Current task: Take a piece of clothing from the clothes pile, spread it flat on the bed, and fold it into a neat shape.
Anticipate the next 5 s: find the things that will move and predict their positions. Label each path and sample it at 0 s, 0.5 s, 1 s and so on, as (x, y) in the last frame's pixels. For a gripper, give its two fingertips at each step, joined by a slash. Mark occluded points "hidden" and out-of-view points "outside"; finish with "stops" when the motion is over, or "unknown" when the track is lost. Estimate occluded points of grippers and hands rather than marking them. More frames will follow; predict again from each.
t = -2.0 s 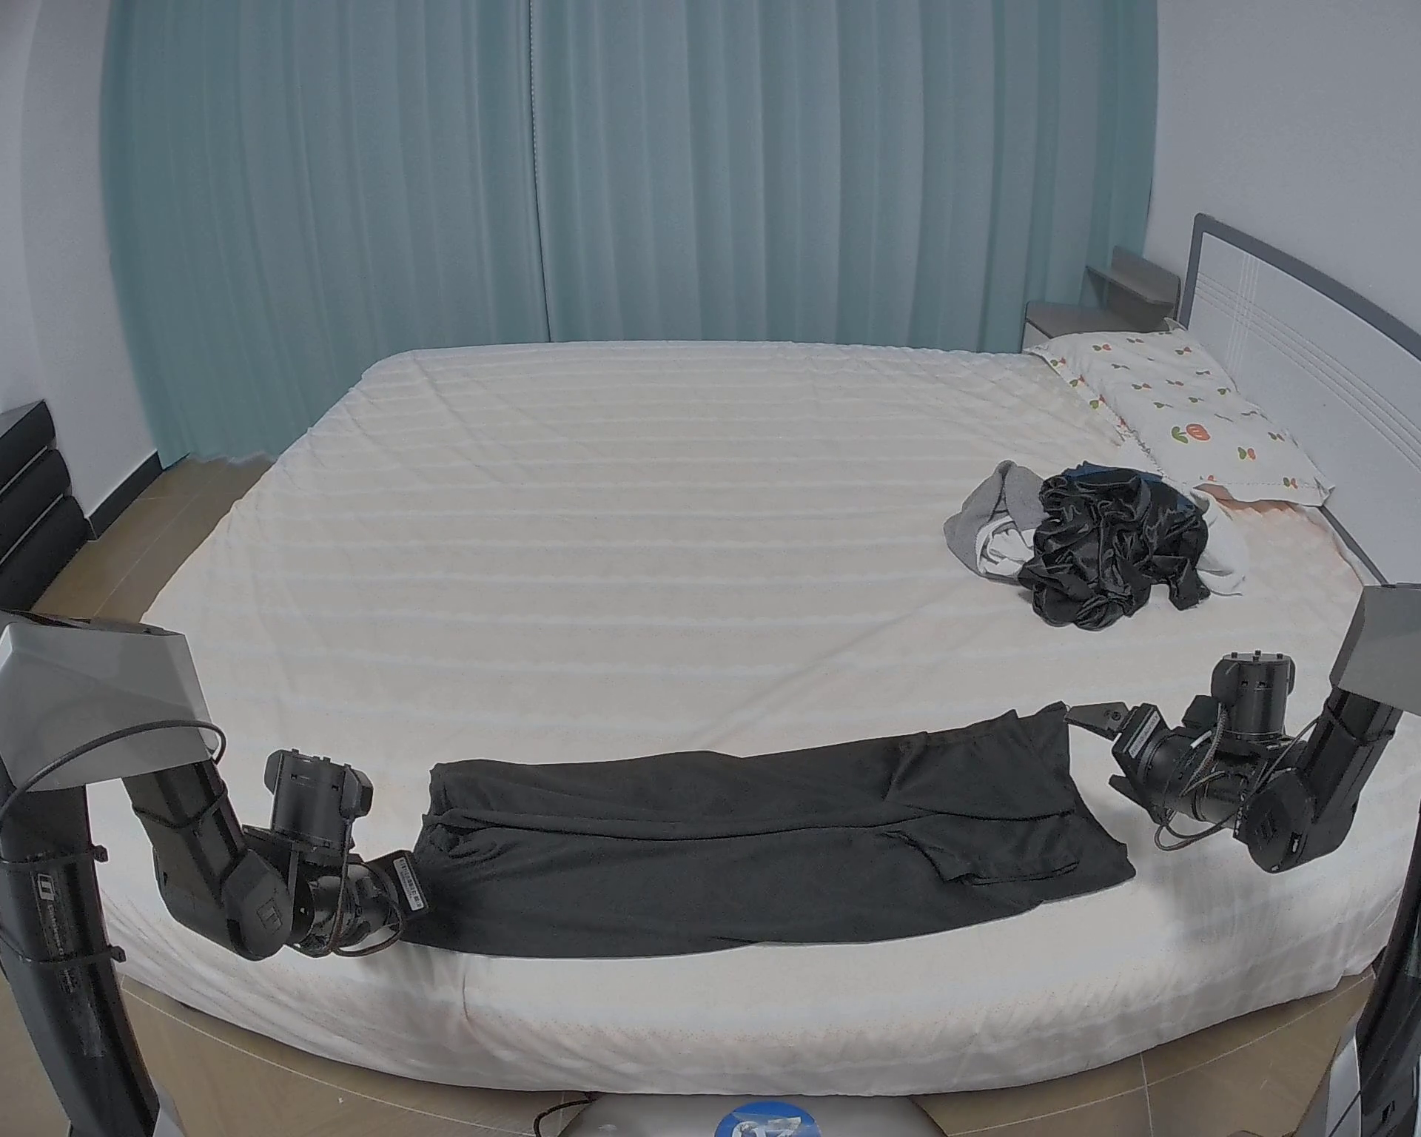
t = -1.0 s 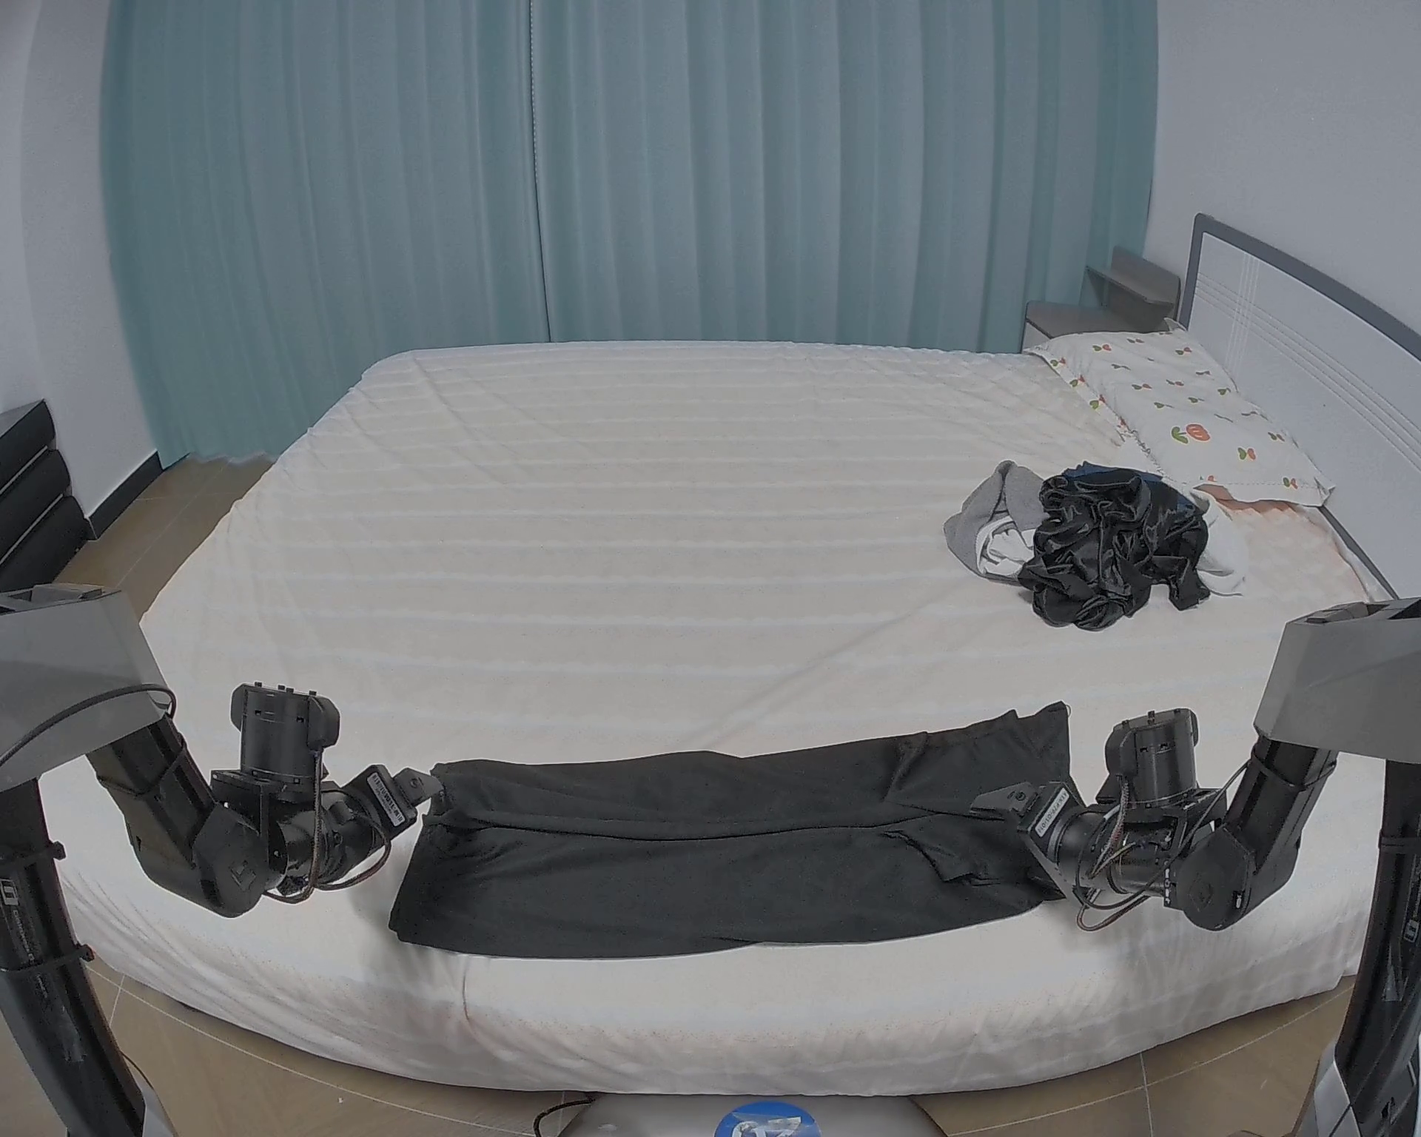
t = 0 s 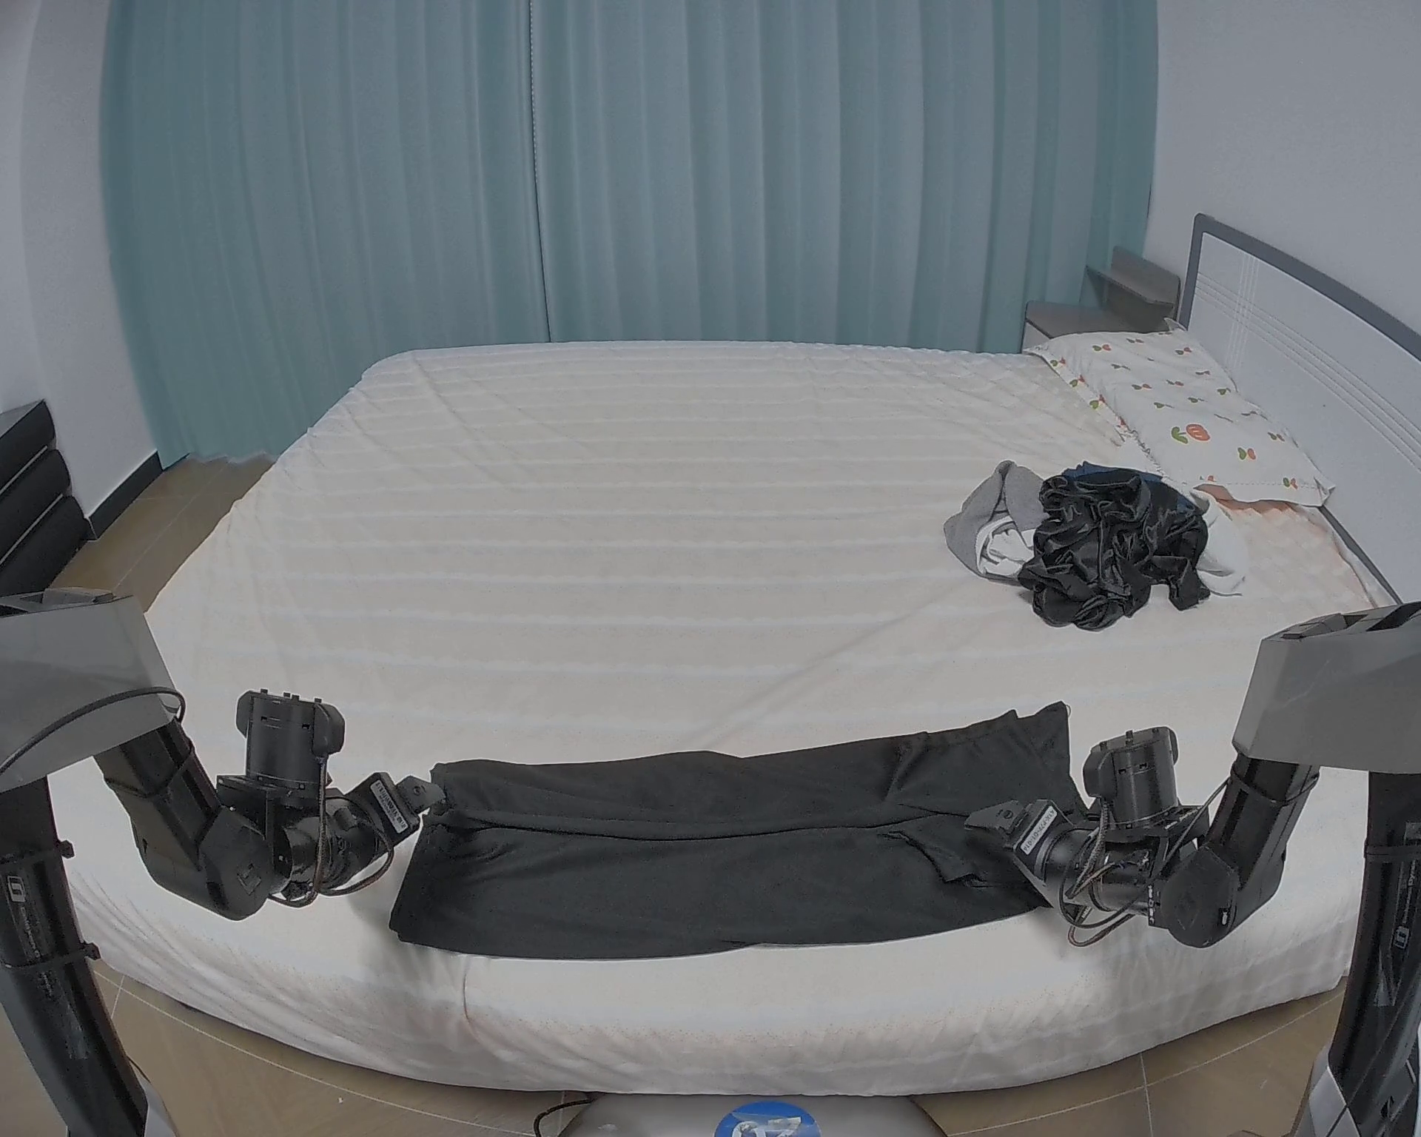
black trousers: (768, 846) (768, 846) (768, 846) (768, 846) (753, 849) (737, 853) stops
robot's left gripper: (365, 848)/(440, 795) (366, 849)/(440, 796) (367, 848)/(441, 795) (374, 832)/(447, 776) (394, 818)/(465, 758) (385, 813)/(463, 773) (374, 813)/(454, 784) (391, 836)/(471, 815) (422, 825)/(427, 824) (399, 817)/(404, 815) (384, 807)/(389, 806)
robot's right gripper: (974, 813)/(1030, 876) (1010, 838)/(1013, 842) (1019, 854)/(1031, 866) (1029, 777)/(1077, 845) (1053, 746)/(1093, 818) (1048, 751)/(1088, 823) (1043, 761)/(1084, 832) stops

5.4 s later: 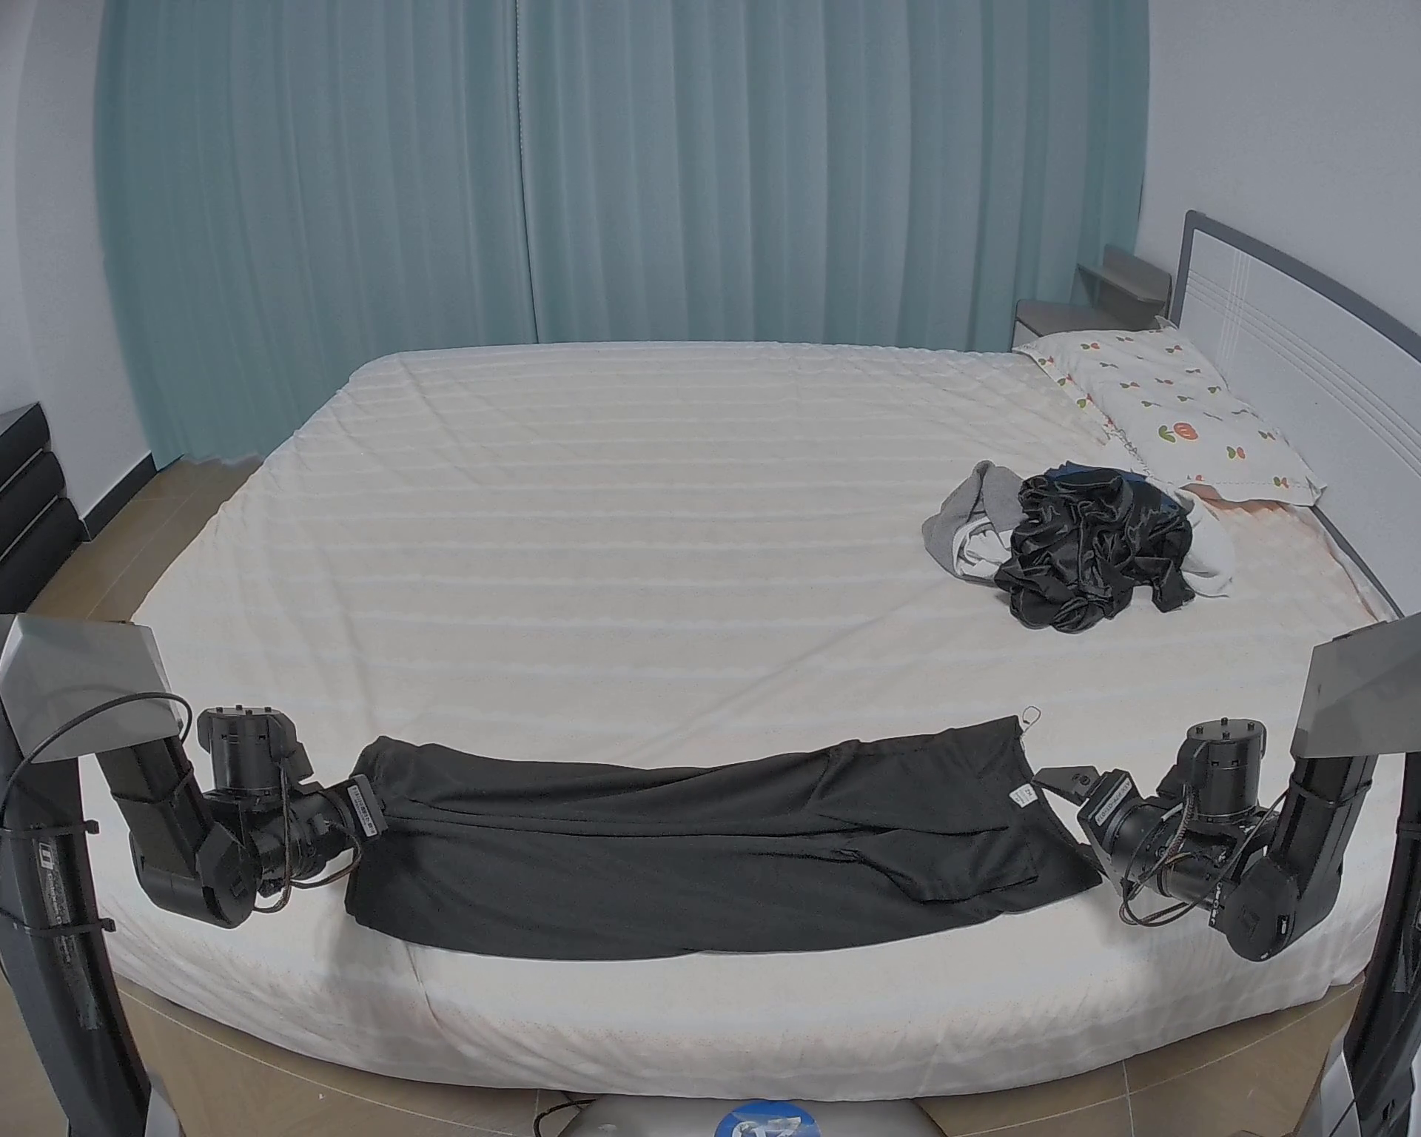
black trousers: (722, 850) (719, 850) (724, 853) (724, 853) (722, 851) (719, 848) (717, 846) (717, 835) (720, 807) (711, 795) (692, 799)
robot's left gripper: (370, 803)/(375, 801) (368, 800)/(373, 797) (372, 825)/(447, 799) (393, 815)/(408, 810) (391, 803)/(395, 802) (361, 786)/(365, 784) (365, 782)/(369, 780) (369, 782)/(374, 781) (386, 765)/(389, 763) (415, 753)/(419, 751) (356, 767)/(360, 765)

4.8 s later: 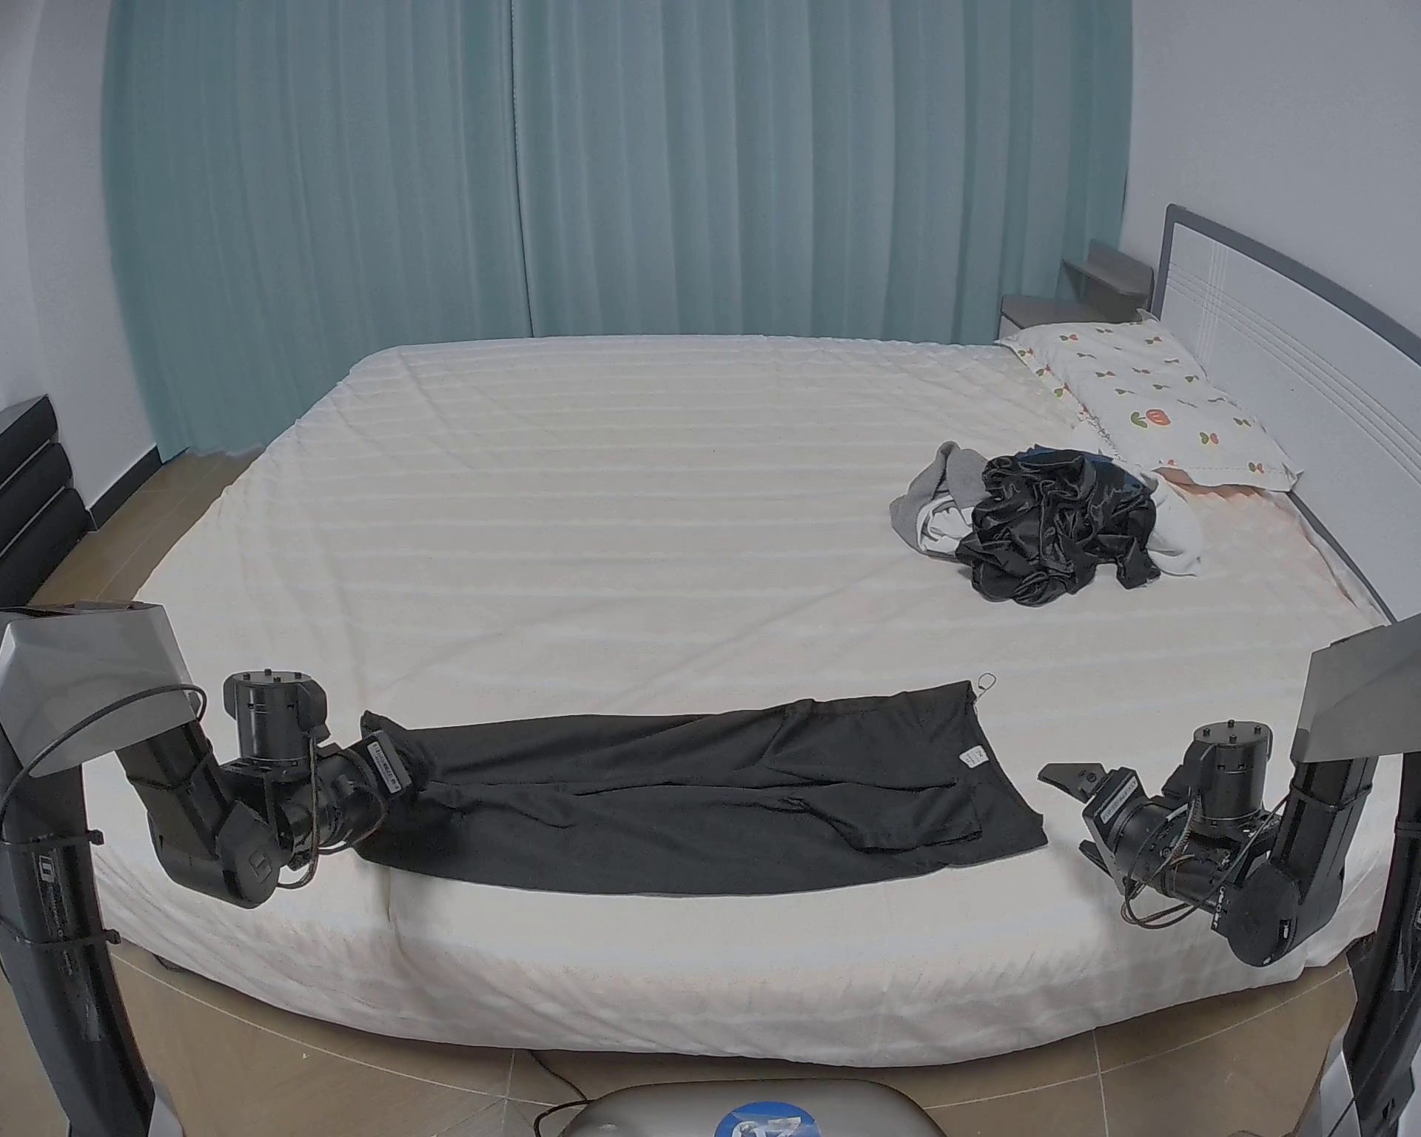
black trousers: (693, 797) (691, 803) (690, 804) (690, 804) (691, 804) (694, 804) (680, 805) (638, 805) (603, 810) (589, 815) (590, 815)
robot's left gripper: (382, 762)/(386, 760) (335, 787)/(373, 769) (325, 775)/(400, 742) (372, 770)/(385, 765) (367, 754)/(374, 752) (414, 758)/(421, 757) (479, 758)/(488, 756) (570, 725)/(579, 722) (620, 731)/(628, 728) (674, 737)/(683, 733) (635, 775)/(737, 732)

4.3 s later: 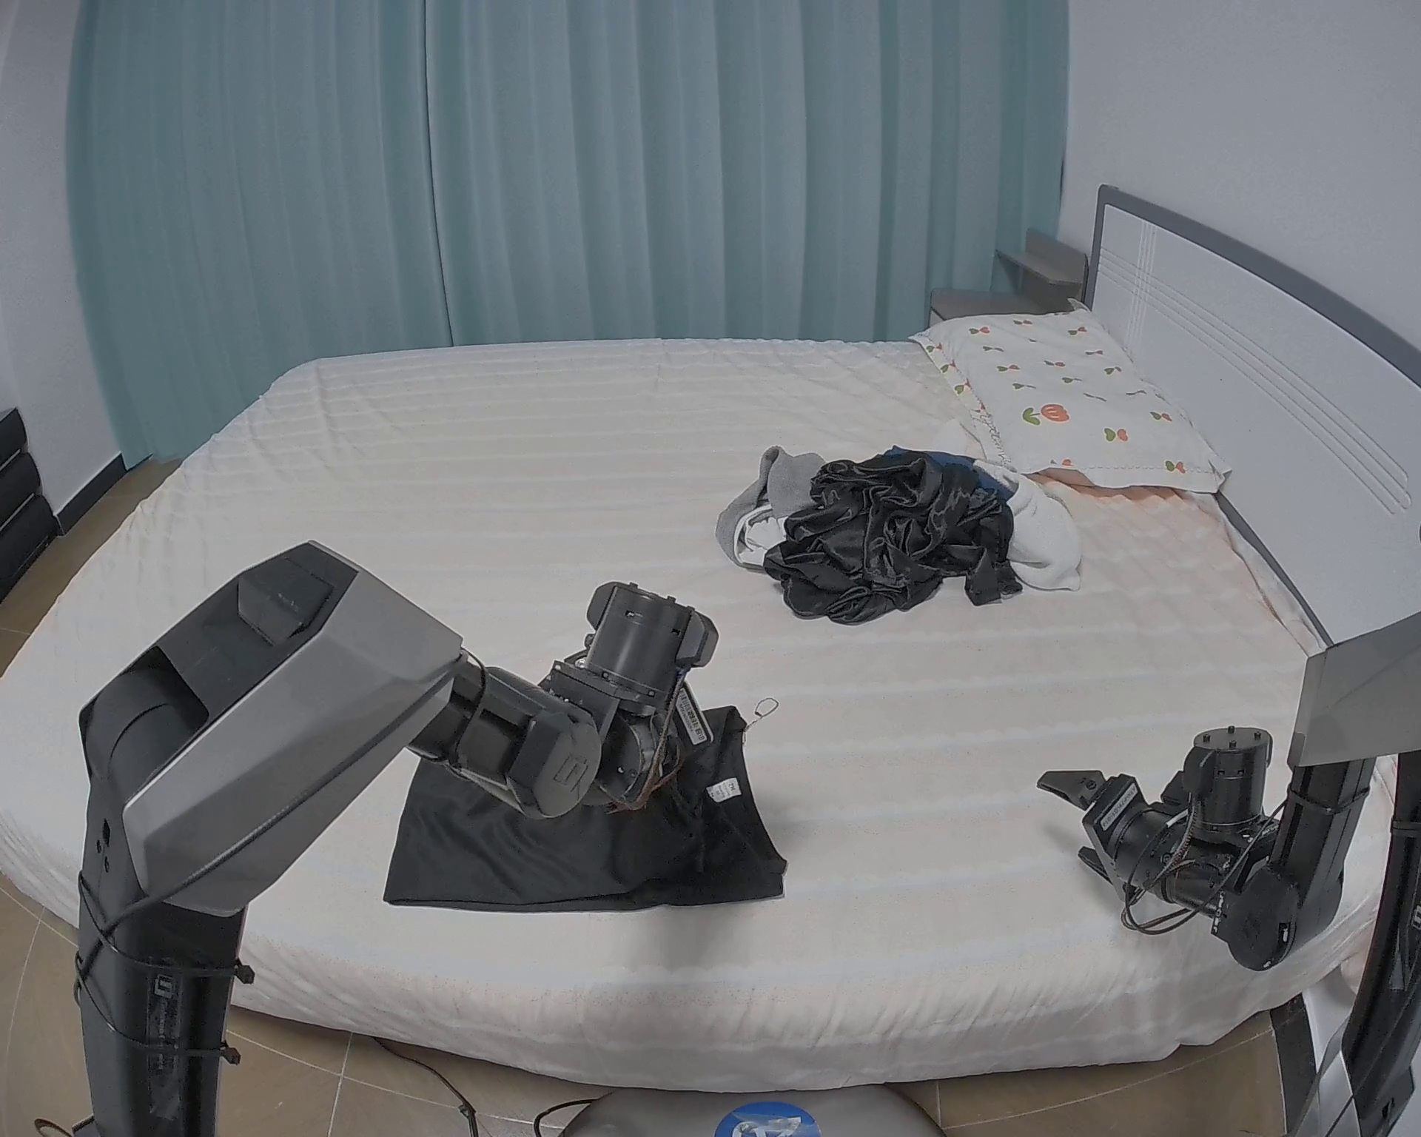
black trousers: (588, 815) (590, 815) (591, 815) (593, 815) (595, 811) (693, 815) (729, 820) (766, 825) (795, 827) stops
robot's left gripper: (650, 729)/(658, 725) (661, 760)/(726, 733) (570, 790)/(664, 738) (452, 797)/(524, 723) (435, 825)/(491, 740) (433, 836)/(487, 751) (436, 850)/(490, 767) (439, 864)/(493, 783) (440, 867)/(494, 787) (441, 875)/(496, 796) (441, 878)/(496, 799)
robot's right gripper: (1046, 774)/(1084, 845) (1046, 775)/(1084, 845) (1046, 776)/(1084, 846) (1035, 782)/(1075, 851) (1017, 778)/(1066, 836) (964, 751)/(1029, 794) (894, 742)/(975, 760) (854, 741)/(934, 761) (906, 725)/(914, 727) (944, 696)/(950, 699) (939, 690)/(1003, 730)

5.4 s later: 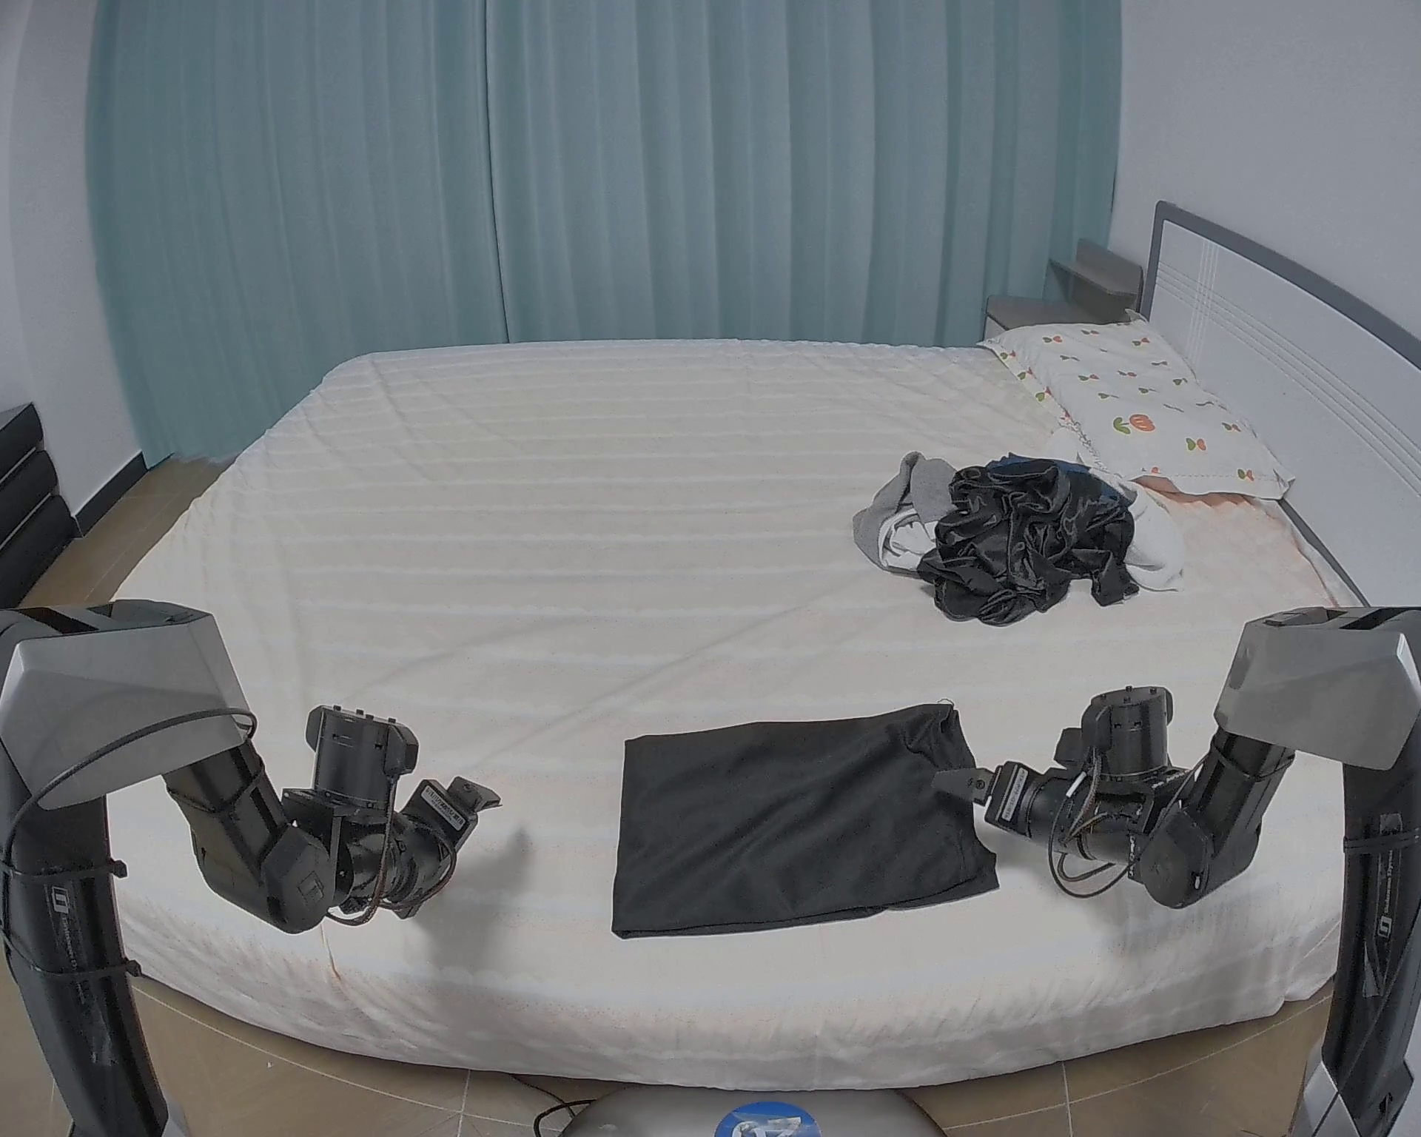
black trousers: (797, 824) (797, 824) (799, 824) (806, 828) (806, 828) (806, 828) (807, 826) (808, 824) (808, 826) (805, 826) (740, 828)
robot's left gripper: (441, 878)/(497, 800) (441, 878)/(497, 800) (441, 878)/(497, 799) (441, 878)/(497, 799) (442, 878)/(497, 799) (442, 879)/(497, 800) (442, 879)/(497, 800) (442, 879)/(497, 801) (442, 879)/(497, 801) (463, 880)/(518, 799) (482, 879)/(540, 798)
robot's right gripper: (939, 777)/(1006, 807) (909, 815)/(978, 834) (969, 840)/(974, 841) (972, 850)/(993, 855) (956, 741)/(1023, 770) (923, 688)/(983, 724) (950, 704)/(953, 706) (942, 683)/(970, 701) (957, 703)/(1013, 744) (1012, 735)/(1055, 796) (1017, 767)/(1057, 829)

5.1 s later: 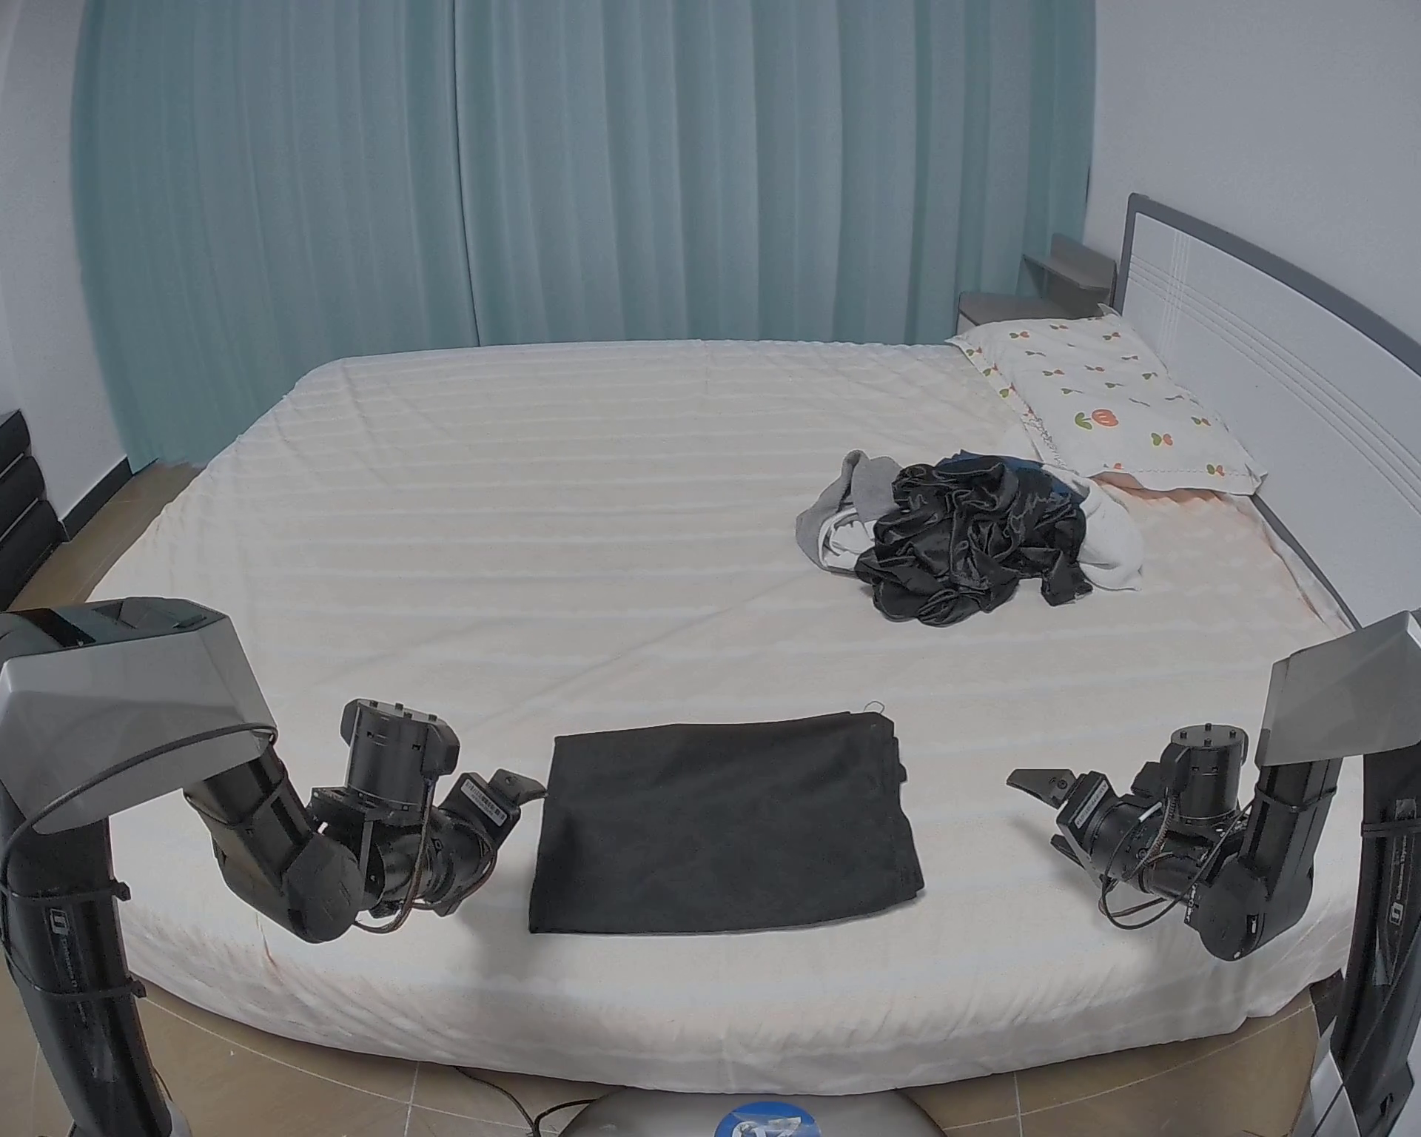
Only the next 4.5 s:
black trousers: (724, 828) (697, 835) (686, 837) (686, 837) (681, 837) stops
robot's left gripper: (484, 864)/(541, 783) (486, 807)/(565, 755) (496, 814)/(579, 781) (515, 827)/(588, 791) (533, 809)/(539, 805) (521, 811)/(527, 807) (493, 823)/(546, 789) (503, 815)/(544, 790) (506, 798)/(511, 795) (500, 797)/(505, 794)
robot's right gripper: (1017, 771)/(1057, 832) (1013, 782)/(1053, 841) (1007, 797)/(1048, 854) stops

